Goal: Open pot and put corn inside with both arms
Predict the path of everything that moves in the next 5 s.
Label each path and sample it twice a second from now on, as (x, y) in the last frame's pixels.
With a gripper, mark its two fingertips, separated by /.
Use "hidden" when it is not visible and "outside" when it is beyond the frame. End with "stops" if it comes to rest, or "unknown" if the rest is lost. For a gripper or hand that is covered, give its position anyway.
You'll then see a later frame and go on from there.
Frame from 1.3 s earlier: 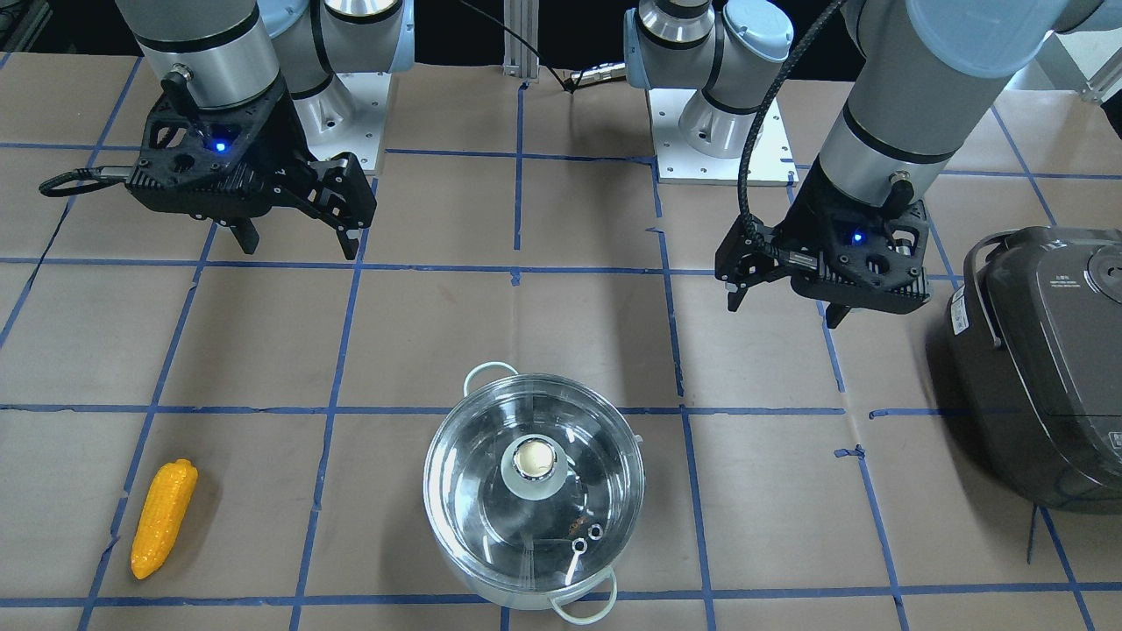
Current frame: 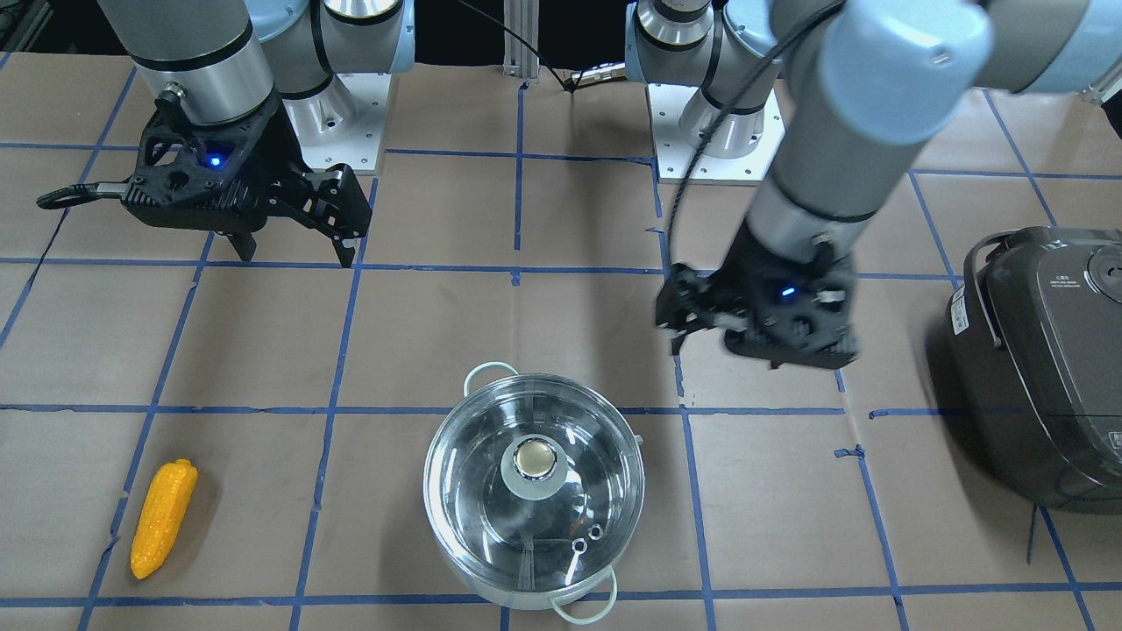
yellow corn cob: (163, 517) (163, 517) (163, 517) (162, 517) (159, 515) (157, 511) (172, 510) (346, 531) (412, 522) (476, 513) (540, 504)
glass pot lid: (533, 480) (533, 480) (533, 480) (533, 480) (552, 470) (582, 454) (625, 442) (784, 464) (786, 487) (785, 511) (784, 534)
robot's left gripper: (764, 363)/(675, 351) (609, 435)/(521, 430) (578, 455)/(493, 452) (573, 465)/(490, 462) (558, 470)/(505, 469) (559, 459)/(513, 458) (651, 421)/(601, 421) (819, 451)/(772, 454) (846, 494)/(806, 497) (837, 518)/(800, 522) (820, 527)/(782, 531)
robot's right gripper: (348, 264)/(258, 259) (266, 376)/(176, 374) (142, 503)/(62, 502) (170, 522)/(100, 517) (186, 510)/(125, 506) (170, 509)/(139, 507) (190, 499)/(152, 499) (373, 516)/(332, 516) (557, 477)/(522, 480) (566, 476)/(534, 480) (577, 470)/(508, 479)

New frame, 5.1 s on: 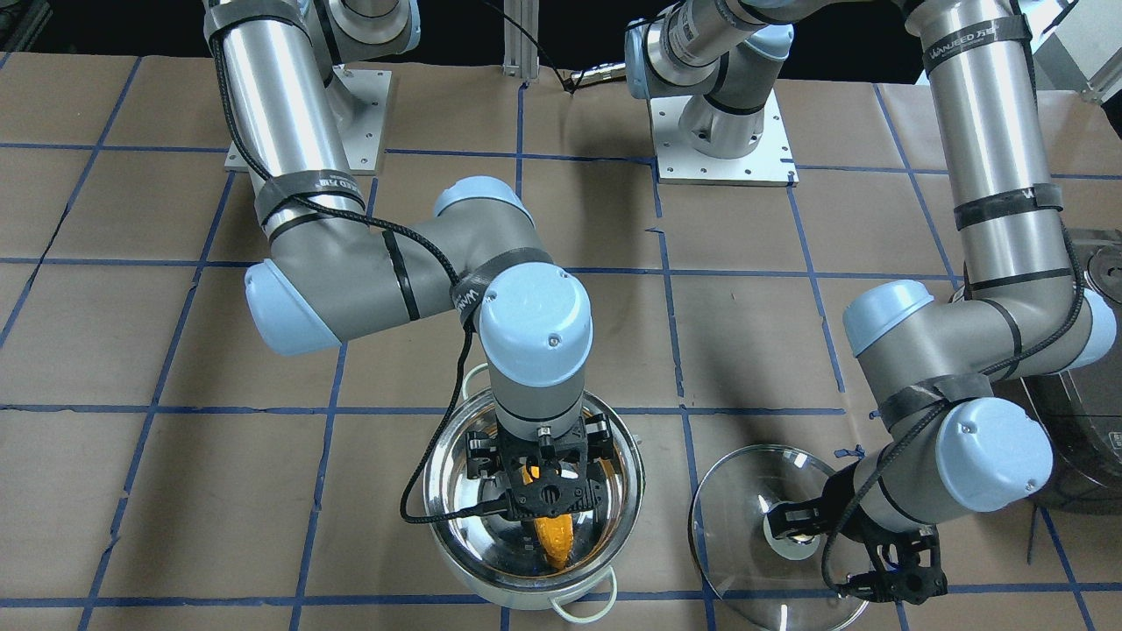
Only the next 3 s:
robot's left gripper: (820, 526)/(780, 530) (847, 497)/(779, 505) (847, 397)/(769, 403) (805, 310)/(719, 307) (815, 302)/(728, 293) (831, 312)/(743, 302) (836, 316)/(747, 307)
robot's right gripper: (577, 466)/(504, 476) (471, 378)/(380, 385) (328, 236)/(238, 239) (317, 232)/(226, 234) (317, 245)/(228, 244) stops

